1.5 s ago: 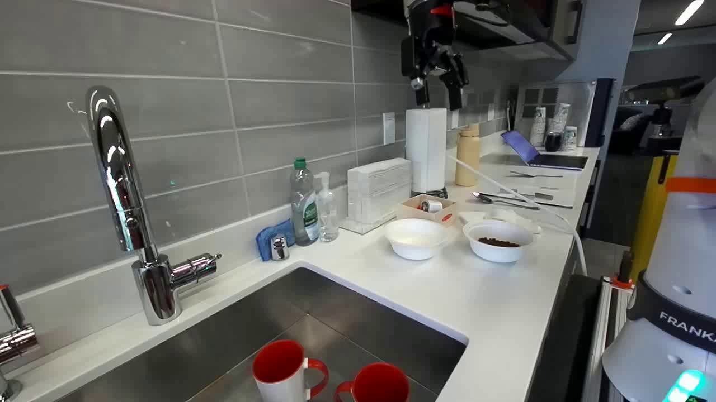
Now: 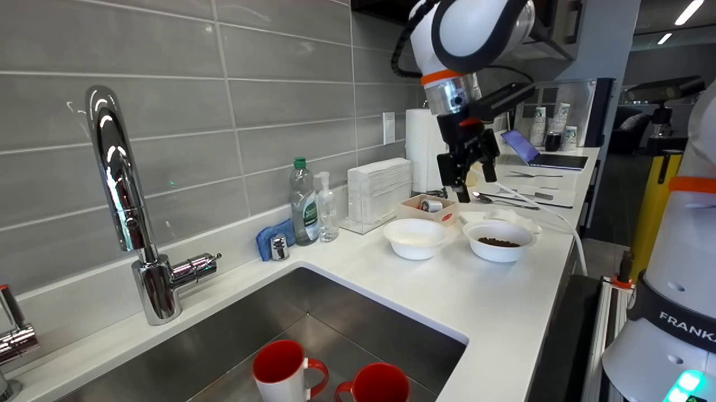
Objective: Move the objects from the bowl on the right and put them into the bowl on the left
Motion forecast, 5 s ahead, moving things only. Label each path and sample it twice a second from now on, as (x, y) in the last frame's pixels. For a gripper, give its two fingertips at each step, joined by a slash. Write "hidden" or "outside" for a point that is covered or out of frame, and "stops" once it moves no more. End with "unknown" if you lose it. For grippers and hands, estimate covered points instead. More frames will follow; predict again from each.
white bowl: (498, 241) (498, 241) (498, 241) (498, 241) (498, 241) (499, 240) (495, 237) (495, 229) (494, 212) (488, 207) (481, 214)
pile of dark coffee beans: (498, 243) (498, 243) (498, 243) (498, 243) (498, 243) (499, 242) (496, 239) (496, 232) (495, 215) hidden hidden
gripper: (489, 183)/(465, 201) (487, 191)/(464, 212) (490, 210)/(468, 233) (495, 224)/(475, 248) (499, 231)/(481, 256) (491, 248)/(485, 256) (481, 250)/(481, 250) (482, 247)/(482, 247) (485, 224)/(485, 224) (475, 221)/(475, 221) (474, 230)/(474, 230)

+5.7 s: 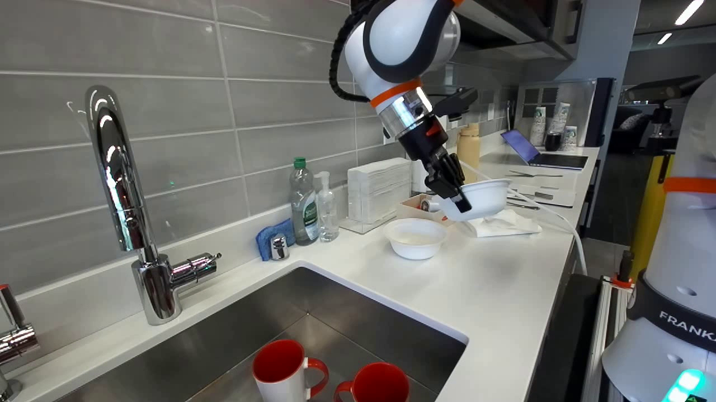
white bowl: (473, 200) (471, 194) (469, 188) (466, 183) (463, 178) (453, 181) (439, 189) stops
pile of dark coffee beans: hidden hidden hidden hidden hidden (433, 220) (426, 228) (421, 235) stops
gripper: (467, 209)/(467, 209) (469, 204)/(469, 204) (461, 193)/(461, 193) (458, 187)/(458, 187) (453, 181)/(453, 181) (443, 183)/(443, 183) (426, 190)/(426, 190) (424, 197)/(424, 197) (425, 196)/(425, 196) (426, 192)/(426, 192) (427, 188)/(427, 188)

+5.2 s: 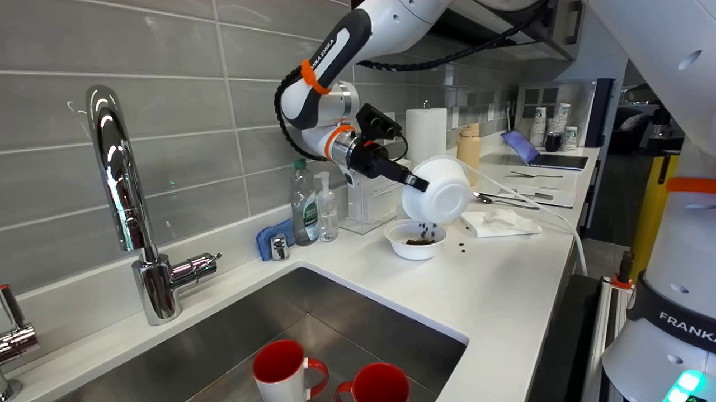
white bowl: (436, 191) (436, 190) (434, 191) (439, 186) (445, 179) (444, 177) (440, 167) (436, 150) (442, 160) (462, 191) (488, 214)
gripper: (428, 188)/(428, 188) (429, 185)/(429, 185) (428, 185)/(428, 185) (430, 167)/(430, 167) (438, 169)/(438, 169) (436, 169)/(436, 169) (429, 162)/(429, 162) (424, 144)/(424, 144) (436, 157)/(436, 157) (451, 201)/(451, 201) (477, 223)/(477, 223)

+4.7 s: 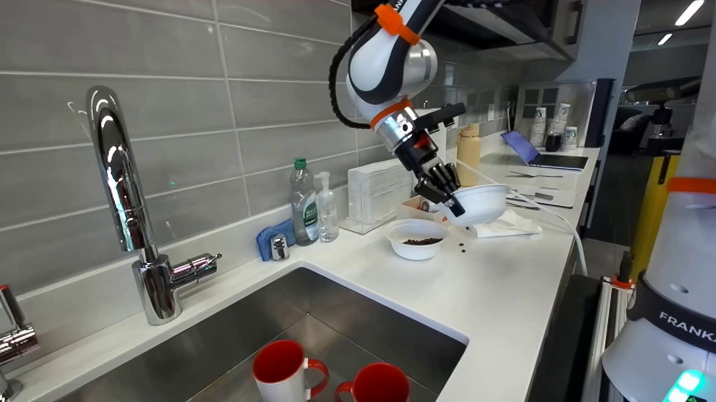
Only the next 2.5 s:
white bowl: (473, 204) (500, 223) (490, 228) (483, 236) (485, 246) (486, 246)
gripper: (461, 213)/(461, 213) (485, 232)/(485, 232) (465, 238)/(465, 238) (467, 240)/(462, 244) (477, 232)/(457, 253) (474, 221)/(449, 244)

